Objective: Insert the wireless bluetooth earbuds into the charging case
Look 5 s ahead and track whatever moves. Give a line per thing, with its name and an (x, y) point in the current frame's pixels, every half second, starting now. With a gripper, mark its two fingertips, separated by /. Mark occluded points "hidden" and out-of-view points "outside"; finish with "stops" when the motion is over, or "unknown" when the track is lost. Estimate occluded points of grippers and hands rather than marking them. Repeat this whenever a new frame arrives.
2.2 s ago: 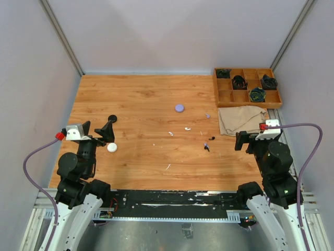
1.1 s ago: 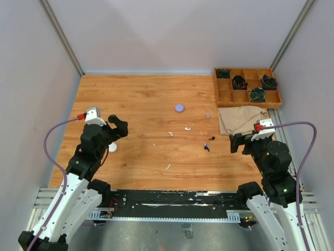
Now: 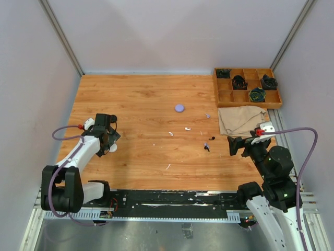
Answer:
white charging case: (112, 147) (112, 147) (116, 146) (129, 140) (148, 134) (161, 131) (167, 128) (169, 126) (169, 125) (171, 125) (176, 127)
robot's left gripper: (103, 152)/(114, 139) (106, 151)/(114, 141) (110, 150)/(116, 142) (125, 142)/(130, 134) (146, 136)/(149, 128) (160, 133)/(162, 125) (166, 129)/(167, 121) (167, 128)/(168, 120) (166, 128)/(167, 119) (159, 129)/(162, 120) (148, 126)/(158, 129)
robot's right gripper: (229, 136)/(250, 131) (229, 136)/(250, 131) (224, 138)/(245, 131) (208, 141)/(224, 131) (184, 144)/(197, 133) (172, 135)/(185, 126) (166, 134)/(177, 126) (168, 129)/(175, 125) (169, 128)/(172, 126) (170, 127)/(172, 125) (178, 131)/(180, 127)

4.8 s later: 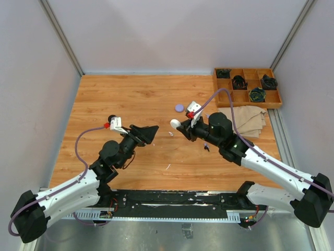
white charging case: (175, 124) (178, 135) (178, 142) (177, 147) (176, 149) (176, 149) (176, 149) (173, 149) (170, 147) stops
robot's left gripper: (149, 127)/(157, 125) (153, 132)/(163, 143) (166, 141)/(171, 155) (174, 146)/(175, 156) (176, 147)/(177, 156) (176, 147)/(177, 156) (177, 149)/(177, 153) (173, 149)/(174, 153) stops
robot's right gripper: (177, 127)/(179, 124) (180, 137)/(182, 134) (181, 146)/(182, 142) (181, 148)/(181, 145) (179, 151)/(179, 147) (179, 150)/(180, 146) (180, 150)/(180, 146) (176, 151)/(177, 139) (173, 150)/(175, 136) (174, 148)/(176, 134) (175, 146)/(178, 132)

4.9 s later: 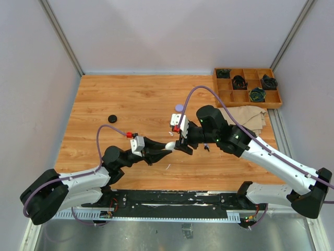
white charging case: (171, 146) (172, 147) (169, 140) (162, 133) (158, 131) (157, 133) stops
robot's left gripper: (171, 147)/(172, 151) (172, 149)/(173, 154) (168, 143)/(169, 145) (160, 134)/(162, 136) (154, 132)/(157, 134) (155, 135)/(158, 138) stops
robot's right gripper: (175, 147)/(177, 132) (174, 141)/(179, 126) (179, 138)/(185, 124) (187, 128)/(197, 119) (185, 123)/(194, 117) (184, 121)/(191, 116) (184, 130)/(190, 125) (184, 135)/(188, 131) (183, 136)/(188, 132) (183, 128)/(188, 124) (183, 131)/(188, 128)

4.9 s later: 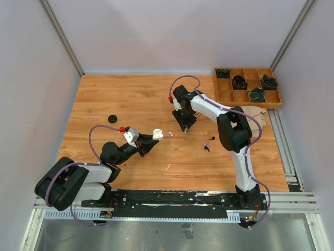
white earbud: (186, 130) (186, 131) (185, 127) hidden hidden hidden hidden hidden hidden (156, 134) hidden
robot's right gripper: (183, 131)/(188, 128) (185, 130)/(187, 129) (185, 128)/(187, 126) (173, 126)/(175, 123) (162, 133)/(163, 130) (158, 137)/(159, 133) (154, 135)/(155, 132) (152, 136)/(154, 132) (153, 142)/(157, 131) (161, 137)/(169, 124) (159, 133)/(166, 126)

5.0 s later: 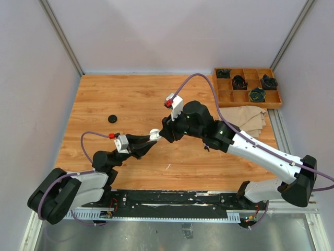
white charging case: (155, 135) (154, 134) (153, 136) (154, 136) (154, 137) (155, 138) (156, 139) (157, 142) stops
robot's left gripper: (155, 136)/(156, 140) (153, 136)/(155, 140) (154, 137)/(156, 141) (154, 138)/(156, 143) (154, 139)/(156, 143) (155, 139)/(156, 144) (156, 141)/(158, 145) (157, 143)/(159, 148) stops
robot's right gripper: (159, 133)/(165, 127) (158, 136)/(162, 132) (154, 138)/(157, 135) (155, 139)/(157, 136) (156, 138)/(157, 137) (157, 138)/(158, 136) (160, 137)/(161, 135) (158, 140)/(159, 138) (158, 143)/(158, 141) (158, 144)/(158, 142) (157, 146)/(157, 143)

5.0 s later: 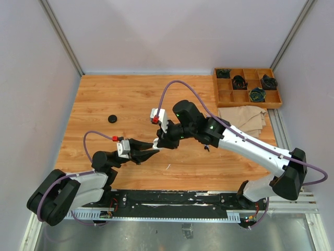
white charging case: (158, 144) (158, 144) (158, 145) (152, 133) (148, 129) stops
white earbud: hidden hidden hidden hidden hidden hidden (174, 136) (183, 142) hidden hidden hidden
robot's left gripper: (158, 145)/(159, 150) (158, 145)/(159, 149) (159, 146)/(160, 151) (152, 135)/(154, 138) (147, 130)/(150, 133) stops
robot's right gripper: (157, 146)/(157, 143) (156, 149)/(157, 143) (153, 148)/(154, 141) (162, 135)/(165, 127) (169, 132)/(173, 127) (170, 135)/(172, 132) (170, 134)/(171, 133) (181, 141)/(183, 140) (183, 144)/(187, 141) (182, 147)/(186, 144) (177, 150)/(180, 147)

